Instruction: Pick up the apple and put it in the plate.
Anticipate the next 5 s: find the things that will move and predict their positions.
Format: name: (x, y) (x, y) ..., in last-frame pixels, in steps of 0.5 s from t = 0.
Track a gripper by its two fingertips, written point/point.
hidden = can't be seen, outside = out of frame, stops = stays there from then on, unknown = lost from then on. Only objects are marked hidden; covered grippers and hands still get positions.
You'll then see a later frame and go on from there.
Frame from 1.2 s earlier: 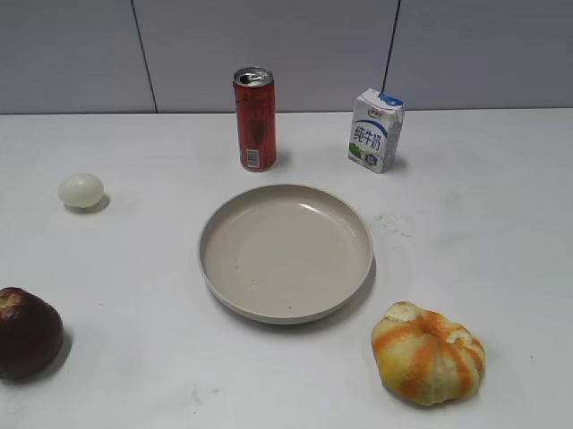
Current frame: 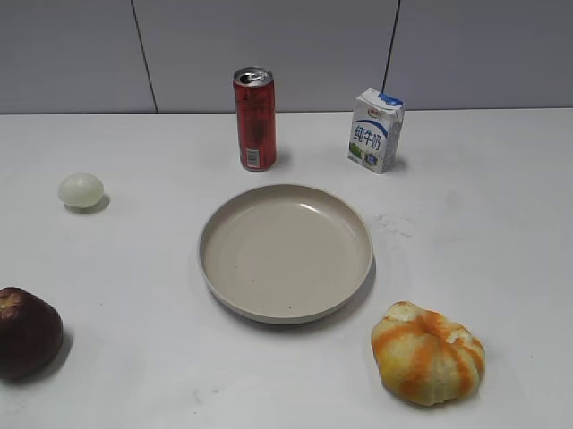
dark red apple: (24, 333) (24, 333) (24, 333) (24, 333) (42, 271) (209, 218) (273, 229) (277, 236) stops
robot's left gripper: outside outside outside/(5, 346) outside/(25, 350) outside/(37, 298) (196, 172)/(228, 198) (265, 219)/(291, 249) (244, 160)/(276, 189) (37, 132)/(85, 147) outside outside

